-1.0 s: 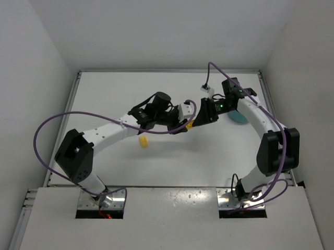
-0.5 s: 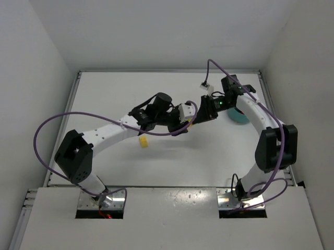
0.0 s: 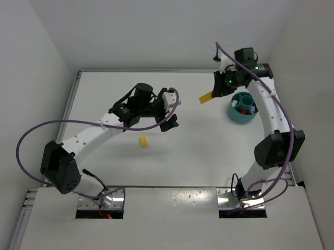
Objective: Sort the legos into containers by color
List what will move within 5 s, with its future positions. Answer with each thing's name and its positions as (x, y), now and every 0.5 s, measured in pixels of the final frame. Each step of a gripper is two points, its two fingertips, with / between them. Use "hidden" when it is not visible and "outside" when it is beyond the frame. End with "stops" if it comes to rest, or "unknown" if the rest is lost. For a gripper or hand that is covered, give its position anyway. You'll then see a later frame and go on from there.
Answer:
long yellow lego brick: (206, 97) (246, 96) (254, 97) (246, 99) (247, 100) (247, 100) (247, 100) hidden hidden hidden hidden
robot's left gripper: (173, 107)/(179, 125) (162, 108)/(169, 125) (161, 110)/(167, 127) (156, 112)/(163, 127) (143, 115)/(151, 129) (138, 132)/(142, 145) (138, 133)/(136, 148) (143, 131)/(134, 143) (150, 141)/(140, 149) (147, 142)/(139, 147) (149, 137)/(145, 142)
robot's right gripper: (214, 96)/(215, 95) (255, 94)/(257, 93) (259, 94)/(261, 94) (254, 96)/(262, 95) (250, 92)/(259, 91) (233, 102)/(240, 103) (232, 102)/(239, 103) (231, 102)/(238, 103) (231, 102)/(238, 103) (231, 103)/(237, 104) (227, 109)/(233, 110)

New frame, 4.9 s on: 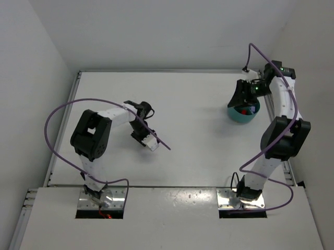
yellow lego brick: hidden (169, 126) (192, 119) (200, 117) (204, 119) (206, 117) (219, 104) (243, 97) (252, 97) (251, 99) (249, 100)
robot's left gripper: (147, 139)/(142, 143) (172, 116)/(172, 122) (192, 117)/(194, 123) (199, 114)/(201, 120) (202, 118)/(204, 124) (200, 114)/(203, 128) (174, 99)/(183, 117) (167, 106)/(175, 123) stops
robot's right gripper: (228, 106)/(234, 108) (220, 114)/(226, 115) (212, 113)/(216, 115) (203, 116)/(207, 118) (200, 117)/(203, 118) (201, 117)/(203, 118) (216, 98)/(218, 98) (248, 92)/(251, 92) (251, 95)/(255, 95) (249, 97)/(253, 97) (247, 97)/(253, 97)

